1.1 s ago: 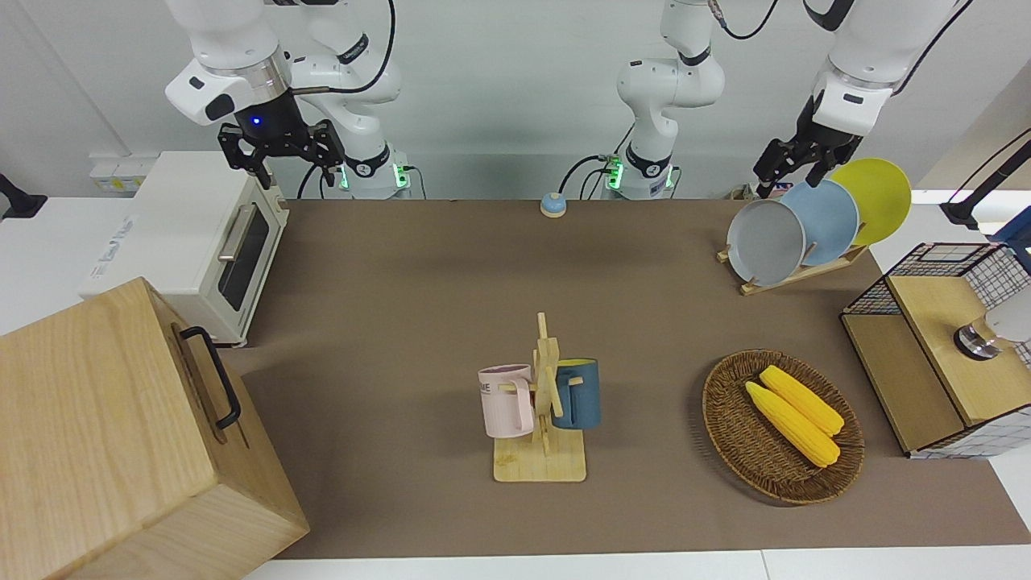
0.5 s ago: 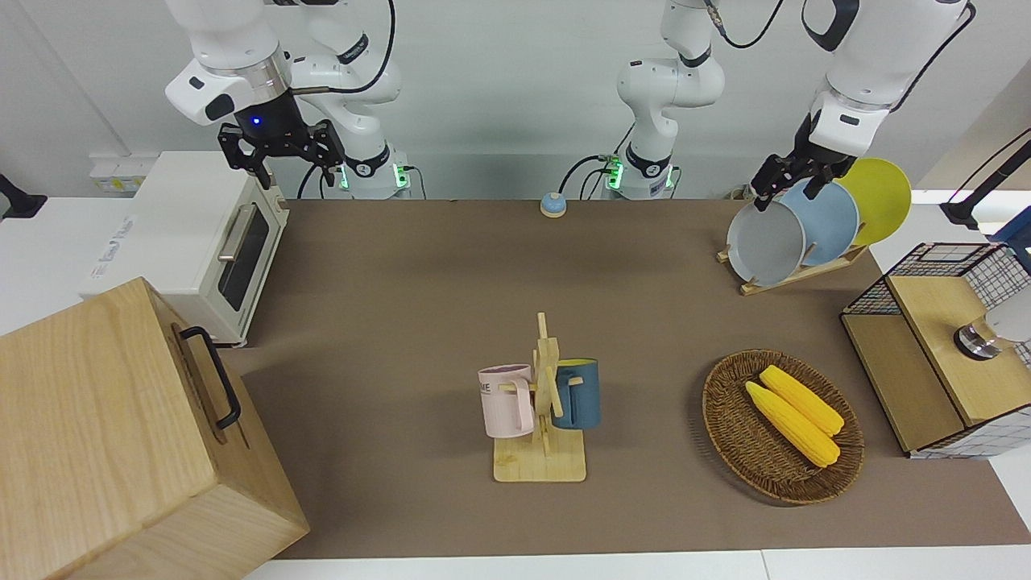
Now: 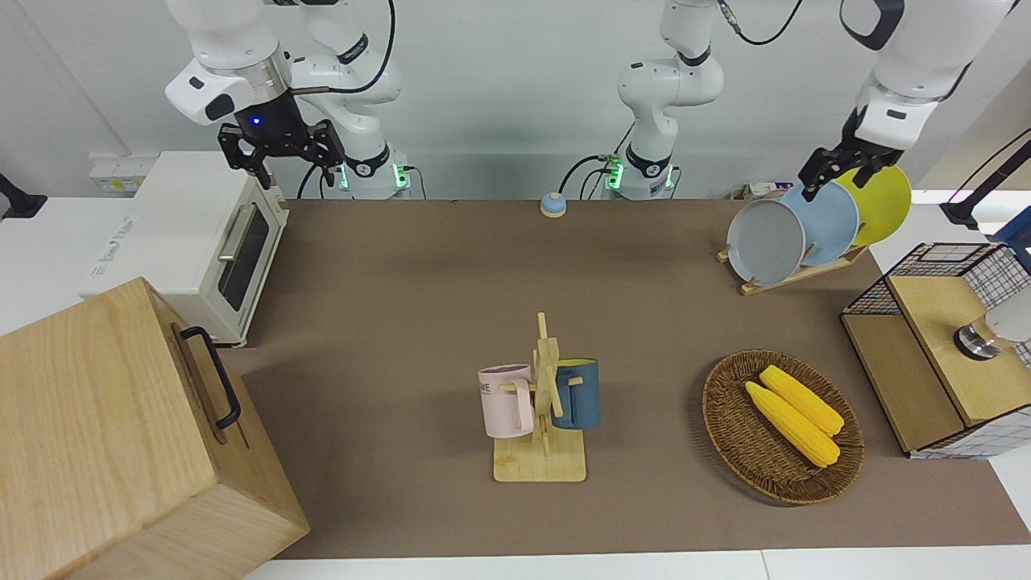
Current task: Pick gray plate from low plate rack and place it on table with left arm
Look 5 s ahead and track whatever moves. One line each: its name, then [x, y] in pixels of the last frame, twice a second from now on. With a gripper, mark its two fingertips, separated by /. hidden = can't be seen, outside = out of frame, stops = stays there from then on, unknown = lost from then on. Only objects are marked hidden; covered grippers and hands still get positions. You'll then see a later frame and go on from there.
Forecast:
gray plate: [765, 242] [765, 242] [765, 242] [765, 242] [765, 242] [765, 242] [772, 230] [784, 204] [776, 192] [724, 226] [686, 259]
robot's left gripper: [808, 198]/[855, 185] [802, 187]/[844, 176] [785, 210]/[823, 199] [773, 224]/[809, 214] [777, 227]/[788, 224] [778, 227]/[782, 225] [787, 213]/[792, 212] [803, 182]/[808, 181] [794, 171]/[799, 170] [741, 216]/[745, 216] [706, 247]/[710, 247]

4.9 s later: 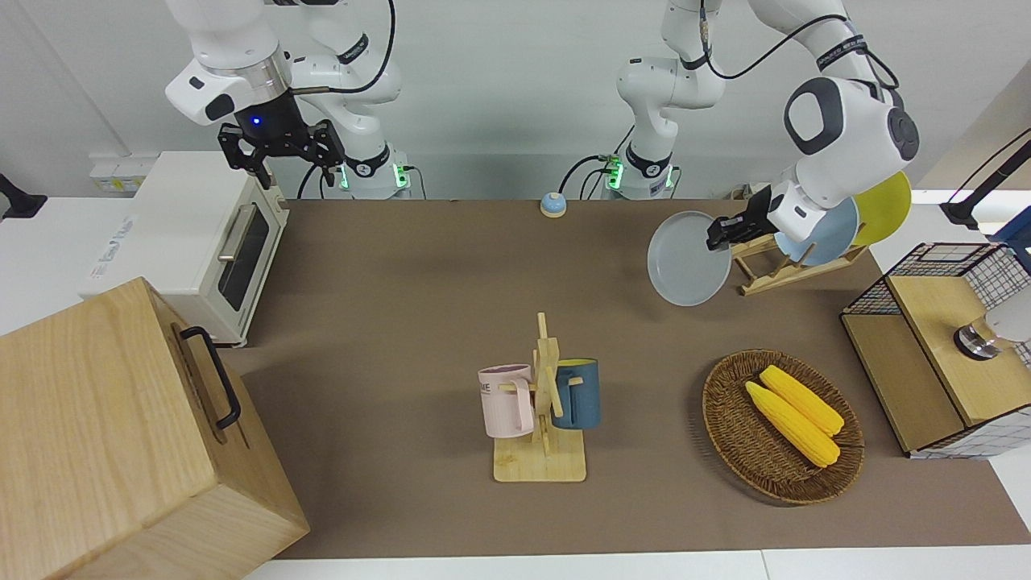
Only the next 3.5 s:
gray plate: [689, 258] [670, 265] [662, 269] [660, 281] [660, 291] stops
robot's left gripper: [708, 246]/[712, 246] [685, 255]/[689, 254] [680, 256]/[687, 256] [675, 260]/[691, 259] [675, 259]/[707, 257] [715, 253]/[755, 248] [763, 212]/[812, 205] unknown

